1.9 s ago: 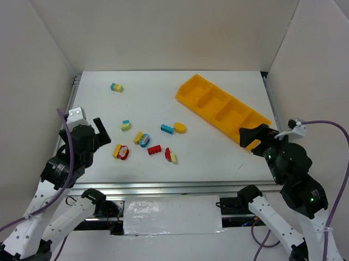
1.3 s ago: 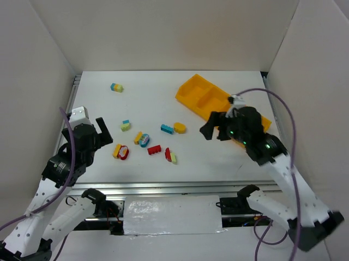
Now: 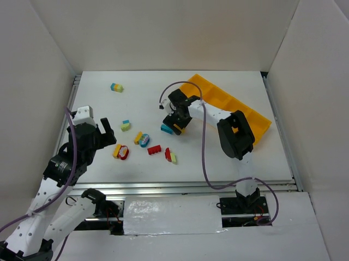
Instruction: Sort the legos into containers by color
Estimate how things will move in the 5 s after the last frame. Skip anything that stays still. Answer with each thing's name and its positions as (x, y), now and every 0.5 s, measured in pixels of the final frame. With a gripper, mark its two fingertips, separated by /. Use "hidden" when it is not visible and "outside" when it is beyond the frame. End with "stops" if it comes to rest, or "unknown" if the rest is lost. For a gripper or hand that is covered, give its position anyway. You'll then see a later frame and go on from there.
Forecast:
yellow oval brick: (179, 128) (179, 127) hidden hidden hidden (201, 89) stops
teal oval printed brick: (145, 140) (145, 140) (145, 140) (145, 140) (145, 140) (145, 140) (145, 140) (145, 140) hidden hidden (161, 132)
yellow curved brick: (138, 138) (138, 138) (138, 138) (138, 138) (138, 138) (138, 138) (138, 138) (138, 138) hidden hidden (155, 137)
robot's left gripper: (91, 135)/(112, 130) (93, 135)/(113, 130) (94, 135)/(114, 131) (94, 135)/(115, 131) (93, 135)/(114, 131) (84, 137)/(105, 130) (84, 137)/(105, 130) (85, 137)/(105, 130) (86, 137)/(106, 130) (123, 127)/(137, 123) (146, 134)/(155, 133)
robot's right gripper: (177, 134)/(185, 124) (178, 129)/(183, 123) (186, 76)/(195, 73) (191, 82)/(202, 80) (180, 89)/(197, 85) (135, 118)/(154, 118) (135, 132)/(152, 134) (137, 138)/(150, 139) (137, 135)/(150, 134) (150, 136)/(162, 128) (149, 142)/(161, 134)

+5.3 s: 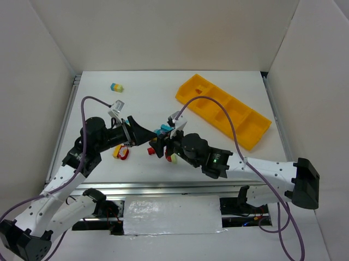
teal oval printed brick: (161, 133) (161, 132) (161, 135) (162, 143) (164, 150) (166, 147) (179, 123) hidden hidden hidden (212, 98)
yellow curved brick: (154, 138) (154, 137) (153, 139) (153, 145) (154, 152) (153, 150) (141, 137) (122, 141) (124, 143) (128, 144) (152, 143)
robot's left gripper: (149, 135)/(156, 134) (151, 135)/(155, 134) (149, 134)/(153, 135) (152, 142)/(153, 147) (154, 145)/(154, 150) (153, 143)/(154, 148) (134, 128)/(140, 131) (115, 136)/(122, 136) (113, 136)/(121, 137) (121, 138)/(128, 139) (152, 136)/(154, 139)
robot's right gripper: (150, 141)/(162, 133) (151, 139)/(163, 132) (153, 144)/(167, 132) (170, 153)/(175, 139) (166, 156)/(165, 143) (163, 150)/(163, 144) (182, 113)/(188, 113) (212, 96)/(218, 99) (211, 94)/(220, 98) (198, 100)/(214, 104) (168, 150)/(173, 140)

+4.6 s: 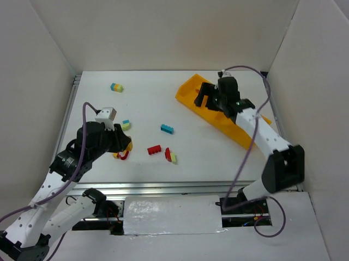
yellow curved brick: (129, 145) (156, 143) (158, 144) (156, 144) hidden hidden (190, 97) (190, 97) (190, 97) (190, 97) hidden
long teal brick: (167, 129) (167, 129) (167, 129) (167, 129) (167, 129) (167, 129) (167, 129) (167, 129) (167, 129) (176, 119) (196, 102)
robot's left gripper: (123, 138)/(130, 139) (153, 136)/(155, 139) (156, 138)/(157, 141) (155, 136)/(157, 141) (105, 125)/(124, 120) (103, 140)/(123, 136) stops
robot's right gripper: (195, 102)/(211, 106) (168, 152)/(172, 141) (161, 152)/(161, 140) (156, 150)/(155, 145) (169, 97)/(175, 98) (188, 82)/(197, 85) (179, 96)/(194, 98) (161, 129)/(173, 123) (160, 128)/(169, 121) (167, 130)/(170, 127) (205, 92)/(210, 92)

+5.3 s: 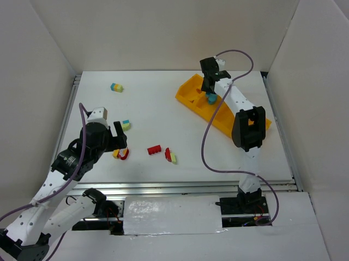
long teal brick: (209, 95) (209, 103) (209, 106) (209, 106) (209, 106) hidden hidden (209, 106) stops
long red brick: (154, 150) (154, 150) (154, 150) (154, 150) (154, 150) hidden hidden hidden (228, 119) stops
robot's left gripper: (106, 139)/(125, 136) (105, 139)/(125, 136) (98, 142)/(118, 137) (96, 142)/(116, 136) (97, 142)/(117, 137) stops
robot's right gripper: (207, 90)/(213, 92) (201, 92)/(214, 96) (152, 122)/(168, 118) (144, 144)/(161, 138) (147, 151)/(163, 145) (149, 152)/(162, 147) (205, 107)/(218, 111) (225, 109)/(237, 115) (206, 108)/(224, 113) (161, 146)/(179, 142) (167, 156)/(176, 154)

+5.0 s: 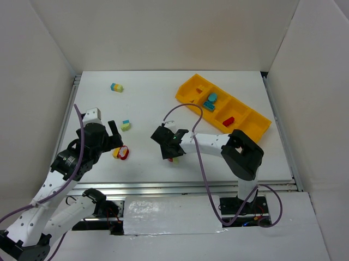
red curved brick: (169, 155) (165, 159) (156, 152) hidden (162, 151) (161, 153) (162, 157) (160, 154) (155, 147) (159, 144) (179, 125)
lime green brick: (175, 157) (173, 163) hidden hidden hidden (168, 158) (170, 162) (185, 152) (220, 129) hidden hidden
robot's left gripper: (100, 140)/(119, 135) (118, 142)/(135, 138) (148, 150)/(158, 146) (156, 148)/(160, 146) (157, 148)/(161, 147) (159, 150)/(161, 152) (161, 153)/(162, 157) (159, 152)/(160, 156) (152, 143)/(156, 146) (154, 143)/(159, 145) (172, 124)/(177, 125)
robot's right gripper: (167, 156)/(176, 154) (161, 164)/(169, 159) (156, 155)/(164, 150) (156, 151)/(165, 146) (153, 156)/(168, 146) (172, 159)/(180, 147) (168, 164)/(169, 158) (175, 159)/(176, 154) (220, 125)/(226, 128) (251, 123)/(258, 131) (249, 109)/(262, 124)

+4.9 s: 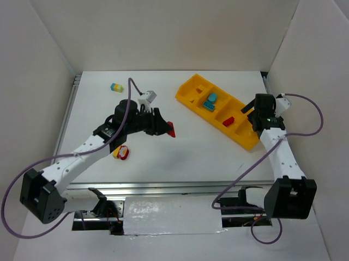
red curved brick: (171, 129) (215, 108) (227, 118) (226, 114) stops
red printed and yellow brick stack: (121, 152) hidden (121, 152) (121, 152) (121, 152) (121, 152) (122, 152) (126, 154) (163, 158) (172, 147) (173, 147)
robot's left gripper: (168, 127)/(173, 128) (212, 105)/(217, 108) (225, 109)/(235, 115) (203, 89)/(220, 93) (95, 113)/(116, 105) (68, 151)/(87, 138) (63, 154)/(80, 141) (68, 151)/(86, 139) (90, 144)/(108, 136) (152, 141)/(163, 138) (168, 145)/(176, 144)
robot's right gripper: (249, 111)/(262, 125) (246, 110)/(259, 123) (240, 118)/(253, 129) (235, 119)/(248, 129) (168, 130)/(187, 133) (121, 145)/(140, 145) (113, 145)/(132, 146) (121, 151)/(134, 151) (154, 157)/(167, 151) (165, 147)/(177, 139) (166, 148)/(179, 139)

